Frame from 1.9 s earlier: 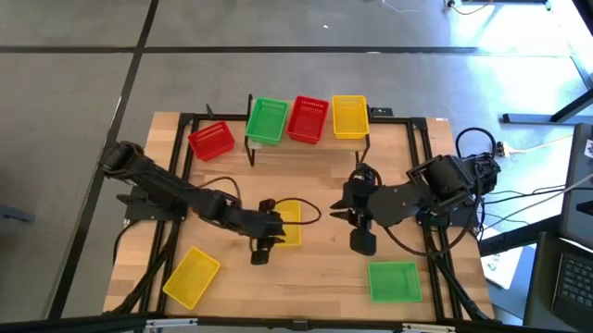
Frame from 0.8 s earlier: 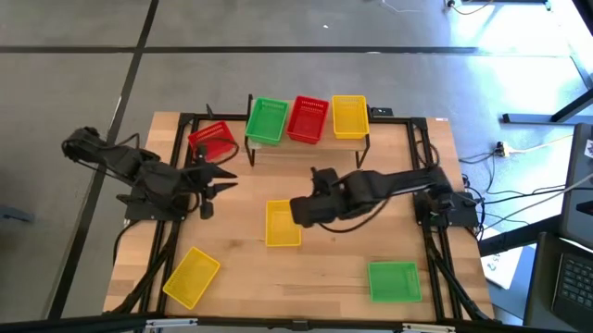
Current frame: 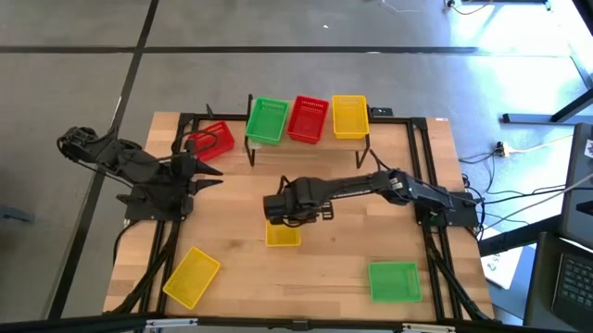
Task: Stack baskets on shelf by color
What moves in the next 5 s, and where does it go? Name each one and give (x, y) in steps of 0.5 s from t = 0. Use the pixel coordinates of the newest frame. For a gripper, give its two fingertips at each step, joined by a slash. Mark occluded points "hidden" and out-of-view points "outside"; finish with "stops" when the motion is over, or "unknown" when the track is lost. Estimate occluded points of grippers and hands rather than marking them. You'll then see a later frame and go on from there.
yellow plastic basket: (284, 223) (284, 223) (284, 223) (284, 223) (284, 223) (284, 223) (283, 223) (280, 224) (276, 222) (289, 204) (307, 172)
robot's left gripper: (224, 175)/(224, 181) (224, 175)/(224, 180) (224, 175)/(224, 180) (224, 175)/(224, 180) (224, 175)/(224, 181) (224, 185)/(222, 191) stops
robot's right gripper: (299, 220)/(303, 219) (297, 218)/(301, 217) (299, 219)/(303, 219) (298, 218)/(302, 218) (297, 215)/(301, 215) (295, 214)/(299, 213) (295, 214)/(299, 213) (292, 215)/(295, 214) (289, 211)/(289, 211) (293, 201)/(293, 201) (320, 163)/(320, 163)

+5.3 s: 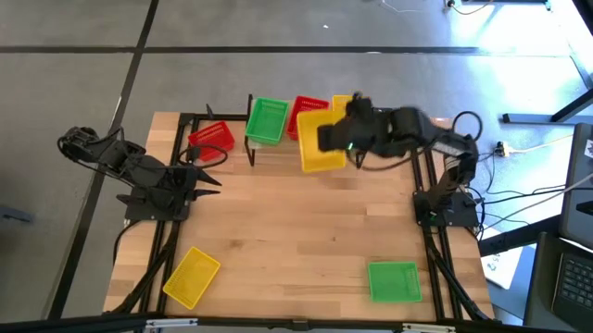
yellow plastic basket: (322, 141) (342, 113) (351, 111) (352, 116) (348, 121) stops
robot's left gripper: (223, 186)/(222, 192) (231, 184)/(231, 190) (234, 185)/(234, 191) (234, 185)/(234, 191) (234, 185)/(234, 191) (234, 185)/(234, 191) (224, 187)/(226, 191) (219, 178)/(221, 181) (207, 160)/(211, 161) (207, 154)/(211, 156) (209, 153)/(212, 156)
robot's right gripper: (336, 128)/(336, 128) (355, 100)/(355, 100) (367, 99)/(367, 99) (364, 103)/(364, 103) (361, 107)/(364, 106) (354, 97)/(358, 96) (330, 135)/(333, 131) (325, 180)/(325, 174) (313, 193)/(314, 188) (297, 204)/(297, 199) (309, 203)/(308, 197)

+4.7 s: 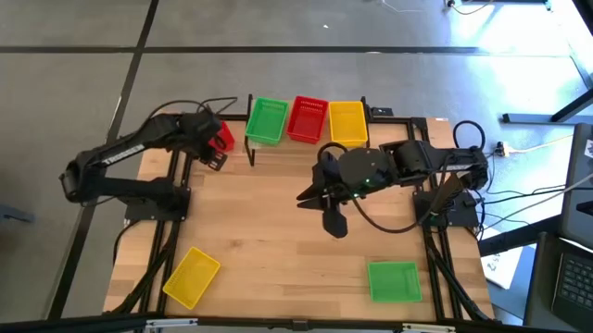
robot's left gripper: (208, 153)/(212, 156) (211, 151)/(214, 154) (212, 149)/(215, 152) (216, 148)/(219, 151) (218, 148)/(220, 151) (217, 145)/(219, 148) (218, 145)/(220, 148) (218, 145)/(220, 148) (219, 151)/(222, 154) (218, 152)/(218, 152) (209, 152)/(209, 152)
robot's right gripper: (298, 206)/(298, 200) (317, 199)/(316, 192) (324, 197)/(323, 190) stops

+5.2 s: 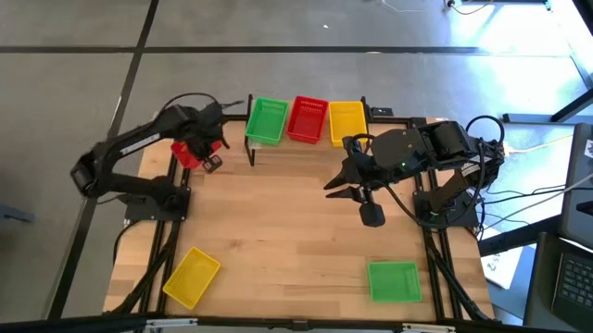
red plastic basket: (196, 148) (204, 161) (220, 188) (236, 215) (249, 237) (251, 237) stops
robot's left gripper: (206, 155)/(206, 155) (210, 175)/(210, 175) (218, 214)/(218, 214) (233, 239)/(233, 239) (241, 250)/(241, 250) (245, 249)/(243, 252) (245, 248)/(244, 251) (256, 249)/(255, 253) (245, 223)/(245, 228) (216, 208)/(215, 213) (208, 200)/(208, 204)
robot's right gripper: (326, 197)/(325, 190) (326, 197)/(325, 190) (326, 197)/(325, 190) (326, 197)/(325, 190) (328, 197)/(326, 191) (327, 198)/(325, 191) (327, 198)/(325, 191) (331, 200)/(329, 193) (343, 224)/(340, 218) (302, 233)/(301, 227) (291, 222)/(292, 218)

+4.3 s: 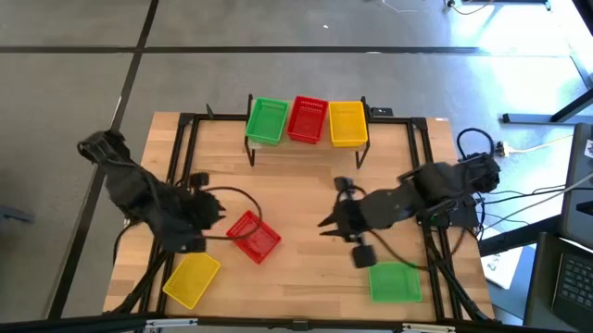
robot's left gripper: (227, 212)/(227, 216) (209, 201)/(208, 205) stops
robot's right gripper: (323, 234)/(321, 227) (292, 229)/(294, 224) (288, 215)/(290, 211) (275, 224)/(277, 220) (268, 215)/(270, 210) (267, 223)/(269, 219) (266, 226)/(268, 222) stops

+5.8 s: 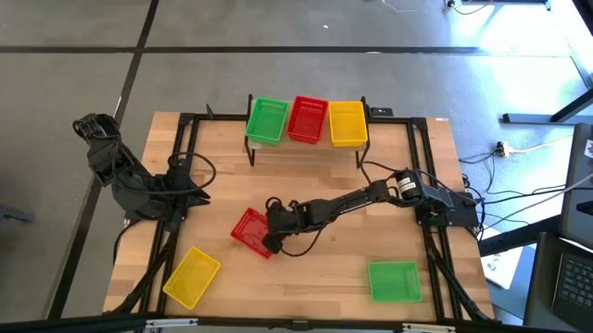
red plastic basket: (257, 233) (258, 235) (257, 234) (261, 213) (278, 176) (293, 138) (306, 106) (307, 105) (305, 112) (304, 115) (303, 117)
robot's right gripper: (270, 229)/(273, 225) (272, 232)/(273, 230) (267, 228)/(267, 228) (274, 211)/(274, 211) (289, 178)/(289, 178) (308, 135)/(308, 135) (321, 120)/(321, 120) (323, 115)/(323, 115) (321, 121)/(321, 121) (318, 120)/(323, 121) (315, 117)/(320, 118)

